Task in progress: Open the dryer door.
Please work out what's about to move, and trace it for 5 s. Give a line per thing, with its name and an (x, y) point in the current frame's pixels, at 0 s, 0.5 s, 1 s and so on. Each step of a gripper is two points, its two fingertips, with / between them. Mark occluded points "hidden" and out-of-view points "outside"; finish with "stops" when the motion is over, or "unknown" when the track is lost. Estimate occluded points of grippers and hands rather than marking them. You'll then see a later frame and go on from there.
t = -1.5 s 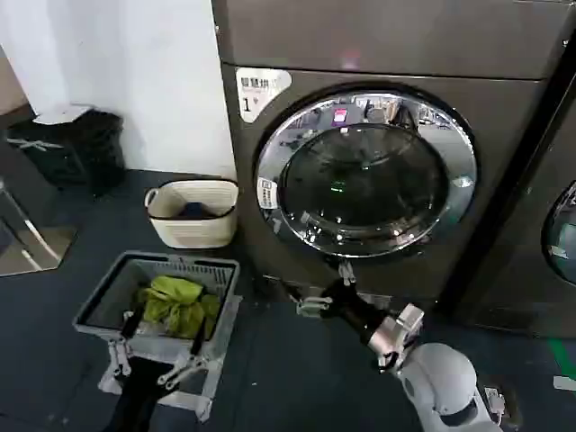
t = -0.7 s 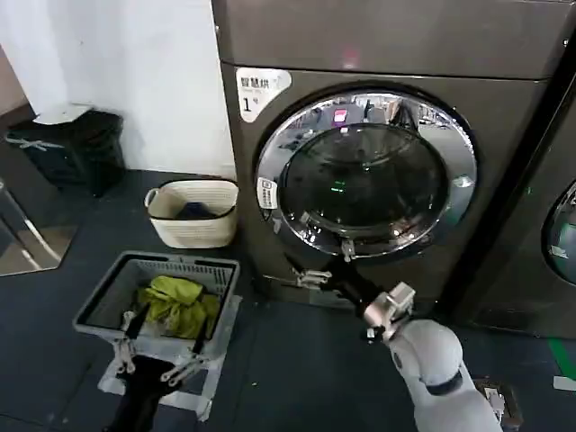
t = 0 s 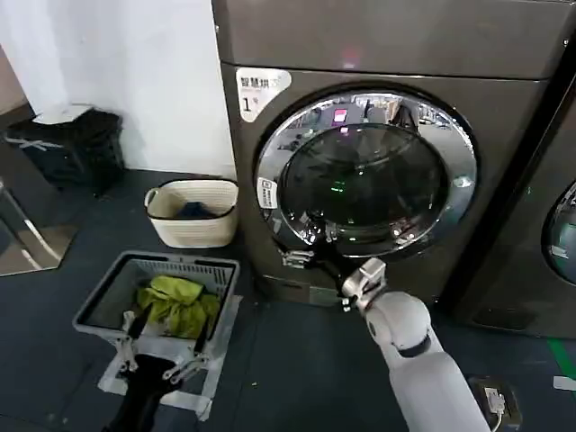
round chrome and glass dryer door: (366, 174) (366, 174) (366, 174) (366, 174) (366, 174) (366, 174) (364, 176) (361, 179) (357, 185) (354, 193) (354, 204)
left gripper: (152, 304)/(208, 320) (153, 306)/(210, 321) (154, 308)/(212, 323) (155, 309)/(213, 324) (155, 309)/(213, 324) (154, 309)/(212, 324) (153, 308)/(211, 323) (150, 306)/(206, 320) (141, 301)/(198, 312) (133, 291)/(194, 297) (137, 282)/(197, 289)
right gripper: (272, 237)/(309, 214) (266, 228)/(301, 206) (261, 220)/(294, 198) (256, 218)/(288, 196) (252, 220)/(285, 197) (249, 222)/(281, 197) (245, 225)/(278, 198) (241, 238)/(277, 204) (239, 259)/(275, 217) (242, 282)/(275, 233) (249, 308)/(281, 252)

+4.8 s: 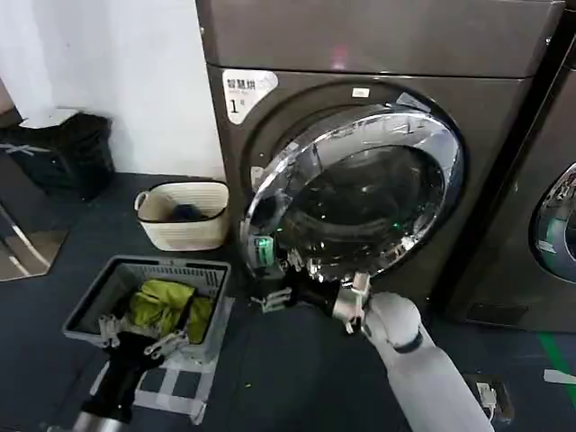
round chrome and glass dryer door: (352, 199) (358, 210) (364, 222) (371, 232) (382, 233) (387, 234) (397, 241) (421, 255) (453, 271) (486, 285) (512, 291)
left gripper: (133, 287)/(194, 292) (143, 275)/(200, 285) (154, 263)/(205, 278) (174, 253)/(220, 274) (236, 246)/(268, 278) (278, 248)/(302, 286) (304, 255)/(326, 293) (337, 268)/(360, 311) (376, 286)/(398, 337) (416, 305)/(439, 364) (460, 326)/(487, 393)
right gripper: (243, 296)/(275, 243) (257, 325)/(289, 266) (272, 355)/(303, 289) (288, 377)/(317, 309) (308, 374)/(332, 315) (342, 356)/(360, 304) (399, 332)/(429, 292) outside outside outside outside

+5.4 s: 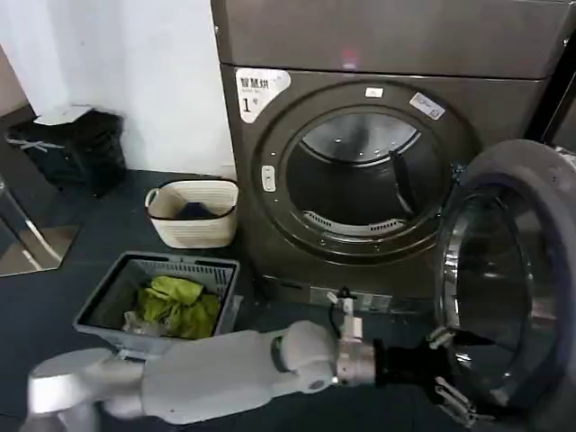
round chrome and glass dryer door: (527, 293) (542, 289) (557, 284) (563, 282) stops
left gripper: (495, 343)/(525, 413) (518, 337)/(546, 404) (540, 331)/(567, 394) (530, 318)/(556, 375) (522, 307)/(549, 363) (555, 308)/(567, 378) (527, 296)/(539, 364) (458, 280)/(467, 342) (387, 274)/(390, 330) (314, 272)/(318, 319) (260, 275)/(265, 317)

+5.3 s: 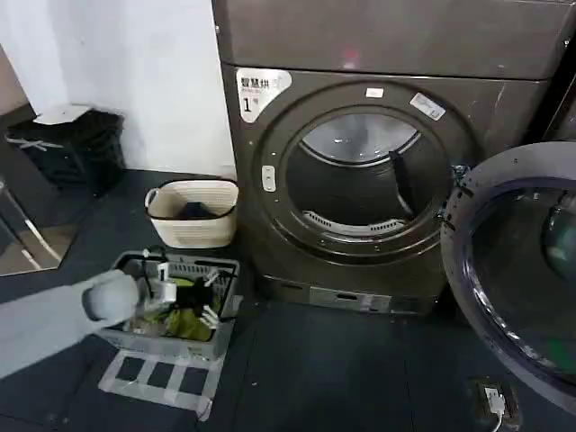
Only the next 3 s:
left gripper: (237, 275)/(238, 317) (217, 265)/(205, 301) (196, 253)/(184, 292) (187, 255)/(173, 292) (178, 257)/(162, 293) (168, 259)/(151, 293) (168, 259)/(153, 296)

